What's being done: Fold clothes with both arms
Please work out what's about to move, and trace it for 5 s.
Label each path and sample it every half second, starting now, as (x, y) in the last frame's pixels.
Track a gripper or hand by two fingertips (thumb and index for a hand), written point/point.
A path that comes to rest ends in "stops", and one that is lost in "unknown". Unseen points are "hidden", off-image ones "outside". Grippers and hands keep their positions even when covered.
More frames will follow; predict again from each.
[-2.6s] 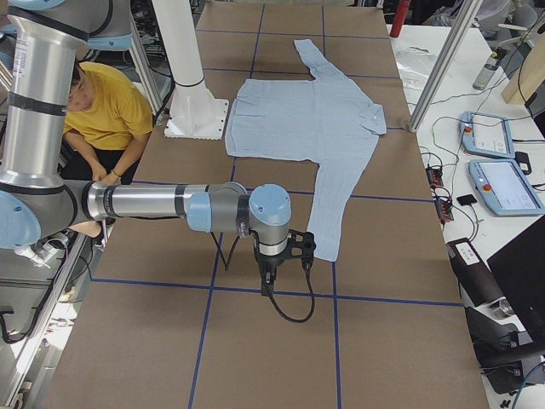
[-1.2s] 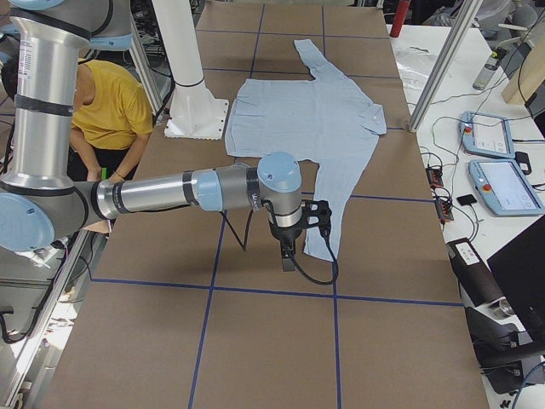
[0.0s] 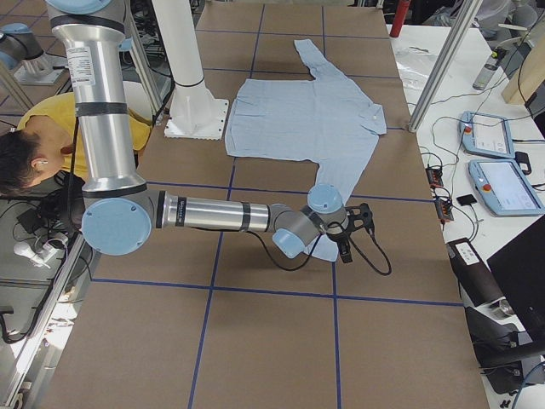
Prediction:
light blue shirt: (310, 128) (310, 128) (310, 128) (310, 128) (310, 128) (309, 127) (308, 125) (307, 122) (305, 120) stops
robot's right gripper: (342, 233)/(348, 258) (339, 236)/(344, 258) (335, 246)/(339, 262) (333, 250)/(336, 264) (333, 254)/(334, 261) (337, 244)/(337, 244) (350, 195)/(350, 195) (352, 140)/(352, 140) (348, 104)/(348, 104) (343, 83)/(343, 83) (335, 75)/(335, 75)

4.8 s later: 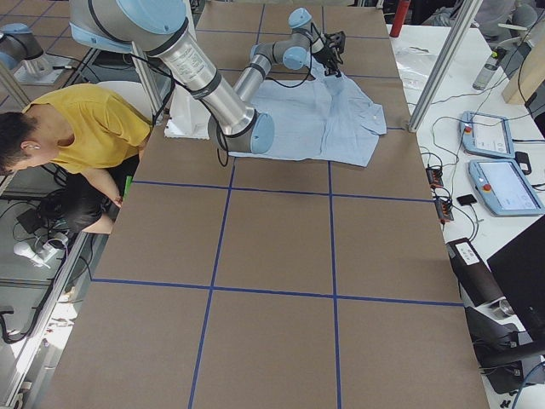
green-handled reacher stick: (122, 209) (122, 209) (105, 223) (87, 238) (69, 253) (66, 256) (65, 258) (65, 258) (64, 255) (64, 252) (65, 250)
hand on the left: (123, 200)/(120, 209) (123, 200)/(120, 209) (109, 198)/(104, 206) (94, 196)/(87, 203) (78, 194)/(70, 201) (75, 194)/(67, 200) (74, 193)/(66, 199) (73, 192)/(65, 198) (71, 191)/(63, 197) stops
robot's left gripper: outside outside outside outside (326, 3)/(316, 10) (315, 13)/(307, 19) (305, 22)/(300, 28) (302, 31)/(298, 37) (300, 36)/(295, 42) (298, 39)/(293, 44) (297, 40)/(294, 44)
robot's right gripper: (338, 75)/(338, 76) (333, 73)/(332, 78) (335, 62)/(332, 76) (354, 74)/(349, 88) (360, 111)/(361, 128) (344, 157)/(349, 179) (333, 177)/(339, 201) (332, 180)/(338, 204) stops

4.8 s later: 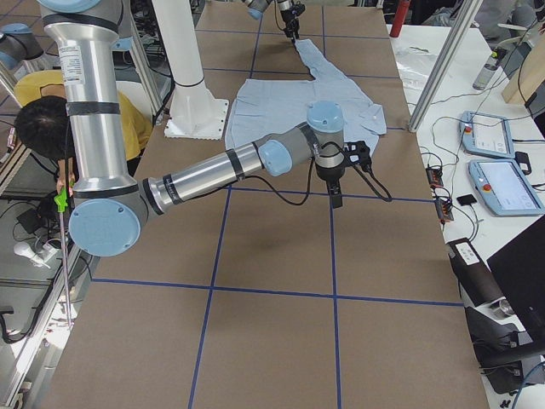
green-handled reacher stick: (64, 251) (66, 249) (67, 248) (70, 245) (72, 242) (76, 236) (79, 230) (83, 225) (83, 224) (86, 223) (89, 221)
robot's left gripper: (297, 40)/(294, 44) (296, 42)/(295, 43) (296, 43)/(296, 43) (303, 42)/(303, 42) (325, 41)/(325, 41) (344, 45)/(344, 45) (344, 73)/(344, 73) (335, 104)/(335, 104) (323, 115)/(321, 119) (325, 108)/(317, 117) (316, 87)/(308, 95)
robot's right gripper: (330, 183)/(336, 206) (330, 183)/(336, 207) (330, 183)/(336, 207) (331, 182)/(336, 206) (331, 182)/(336, 206) (331, 182)/(336, 206) (331, 182)/(336, 206) (331, 182)/(336, 206) (331, 181)/(337, 205) (332, 176)/(336, 200) (315, 156)/(314, 178)

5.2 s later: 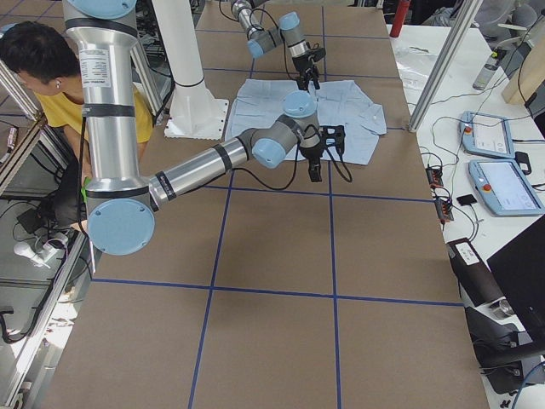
green-handled reacher stick: (90, 221) (92, 218) (94, 215) (96, 214) stops
robot's left gripper: (310, 78)/(301, 85) (287, 65)/(280, 71) (264, 72)/(260, 80) (254, 76)/(252, 83) (250, 79)/(248, 84) (249, 80)/(248, 83) (249, 82)/(249, 82) (249, 82)/(249, 82) (252, 82)/(252, 82) stops
robot's right gripper: (299, 148)/(297, 169) (263, 142)/(258, 161) (246, 144)/(241, 162) (244, 143)/(239, 161) (243, 144)/(238, 162) (241, 144)/(237, 162) (240, 144)/(235, 162) (236, 147)/(231, 164) (235, 148)/(231, 162) (236, 146)/(232, 157) (235, 151)/(233, 158)

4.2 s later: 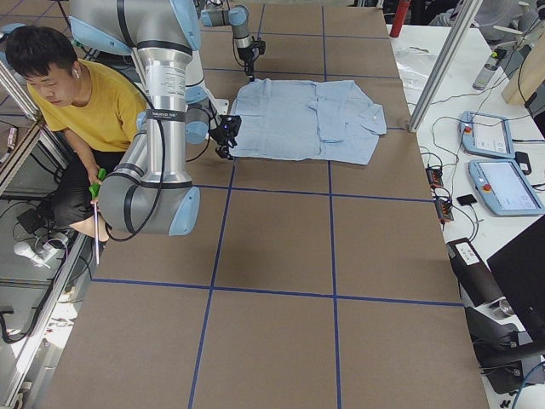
light blue shirt: (303, 121) (303, 121) (303, 121) (303, 121) (304, 119) (291, 113) (287, 111) (296, 114) (304, 118) stops
robot's left gripper: (254, 82)/(254, 82) (255, 82)/(255, 82) (255, 81)/(255, 81) (255, 81)/(255, 81) (253, 78)/(253, 78) (234, 47)/(234, 47) (233, 42)/(233, 42) (278, 53)/(278, 53) (312, 51)/(312, 51) (325, 72)/(325, 72) (329, 80)/(329, 80)
robot's right gripper: (236, 145)/(232, 158) (236, 148)/(233, 158) (235, 153)/(233, 159) (233, 155)/(233, 155) (235, 147)/(235, 147) (219, 121)/(219, 121) (219, 112)/(219, 112) (258, 111)/(258, 111) (297, 108)/(297, 108) (322, 132)/(322, 132) (331, 145)/(331, 145)

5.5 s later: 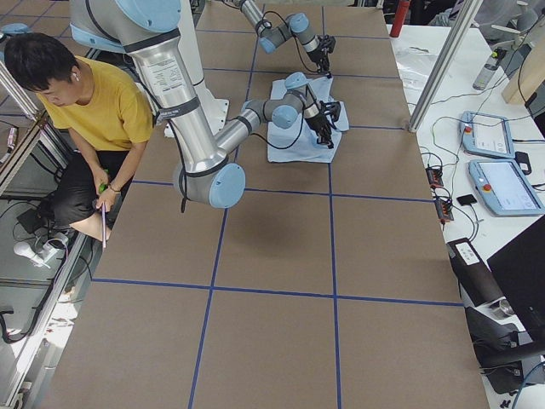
light blue shirt: (306, 120) (306, 121) (306, 121) (306, 121) (306, 121) (306, 121) (306, 121) (312, 110) (319, 103) (327, 102) (335, 101)
robot's left gripper: (330, 78)/(330, 78) (330, 76)/(329, 78) (322, 66)/(316, 74) (297, 66)/(292, 73) (284, 77)/(280, 84) (280, 84)/(277, 88) (277, 85)/(277, 85) (298, 72)/(298, 72) (346, 67)/(346, 67) (375, 74)/(375, 74) (376, 68)/(374, 76)
robot's right gripper: (332, 147)/(332, 147) (333, 150)/(333, 150) (335, 141)/(333, 149) (335, 134)/(332, 149) (335, 134)/(332, 149) (335, 134)/(332, 149) (335, 134)/(332, 149) (335, 134)/(332, 149) (335, 132)/(331, 148) (335, 129)/(332, 145) (338, 120)/(333, 136)

